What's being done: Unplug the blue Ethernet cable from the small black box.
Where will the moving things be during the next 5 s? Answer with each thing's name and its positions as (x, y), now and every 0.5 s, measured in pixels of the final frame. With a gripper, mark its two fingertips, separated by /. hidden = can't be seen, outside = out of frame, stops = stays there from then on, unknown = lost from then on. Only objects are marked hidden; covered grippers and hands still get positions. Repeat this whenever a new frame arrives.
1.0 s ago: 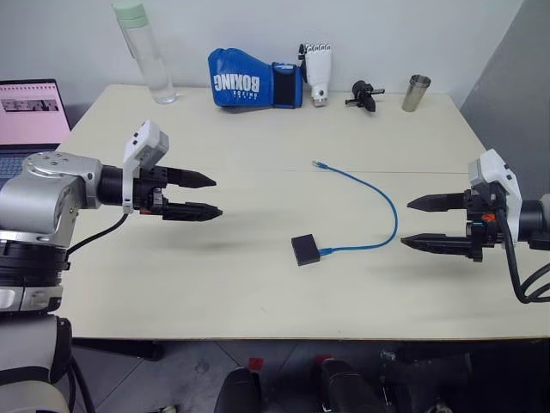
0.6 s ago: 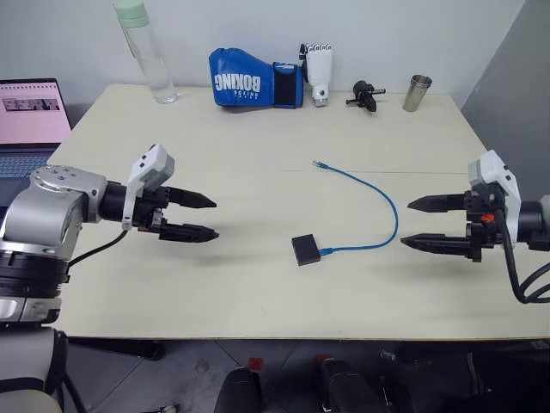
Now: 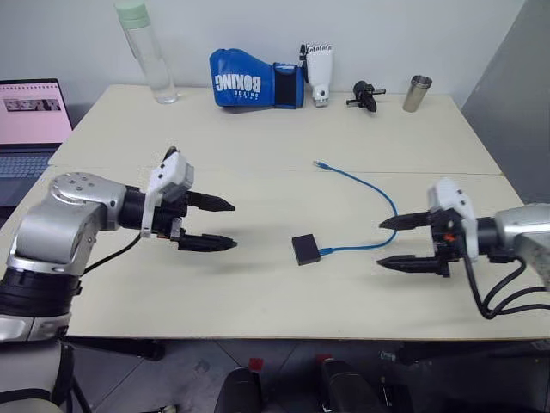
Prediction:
small black box: (305, 250) (305, 250) (305, 250) (305, 250) (317, 223) (318, 176) (310, 168) (304, 163) (306, 168) (308, 166) (311, 163)
blue Ethernet cable: (363, 212) (363, 212) (363, 212) (363, 212) (368, 201) (365, 184) (363, 180) (361, 178) (361, 182) stops
left gripper: (235, 208)/(238, 244) (257, 230)/(260, 271) (255, 231)/(263, 271) (255, 223)/(264, 262) (252, 209)/(264, 245) (262, 177)/(275, 204) (285, 166)/(294, 186) (303, 160)/(308, 174) (304, 166)/(308, 176) (306, 164)/(310, 174) (308, 161)/(312, 171)
right gripper: (378, 225)/(376, 262) (333, 229)/(335, 263) (320, 235)/(323, 262) (324, 241)/(326, 256) (338, 225)/(339, 231) (341, 183)/(340, 188) (334, 171)/(333, 178) (329, 164)/(328, 172) (331, 170)/(326, 187) (331, 166)/(326, 186) (331, 162)/(326, 185)

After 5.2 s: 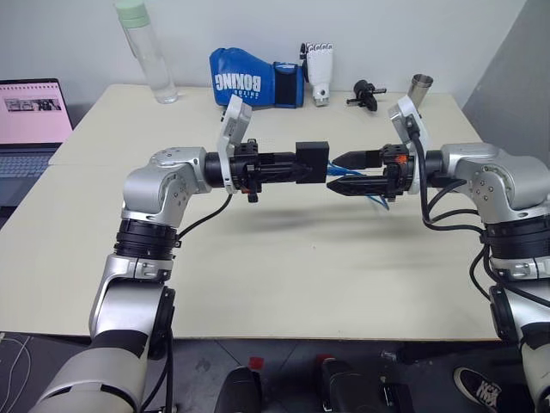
small black box: (312, 163) (311, 163) (311, 163) (310, 164) (309, 167) (299, 170) (286, 174) (274, 175) (257, 166) (227, 167) (211, 183)
blue Ethernet cable: (359, 183) (359, 184) (359, 186) (360, 188) (371, 191) (379, 198) (379, 208) (379, 219) (382, 225) stops
left gripper: (308, 160)/(313, 169) (308, 160)/(312, 169) (307, 161)/(311, 170) (307, 161)/(311, 171) (306, 165)/(310, 175) (297, 168)/(301, 177) (284, 172)/(288, 181) (273, 173)/(277, 182) (255, 163)/(261, 172) (225, 164)/(233, 171) (197, 176)/(210, 185)
right gripper: (331, 161)/(326, 185) (327, 163)/(324, 177) (327, 166)/(325, 176) (328, 167)/(325, 176) (345, 174)/(343, 180) (364, 187)/(363, 190) (366, 209)/(361, 217) (366, 213)/(354, 230) (360, 186)/(345, 210) (345, 179)/(328, 205) (351, 188)/(333, 215)

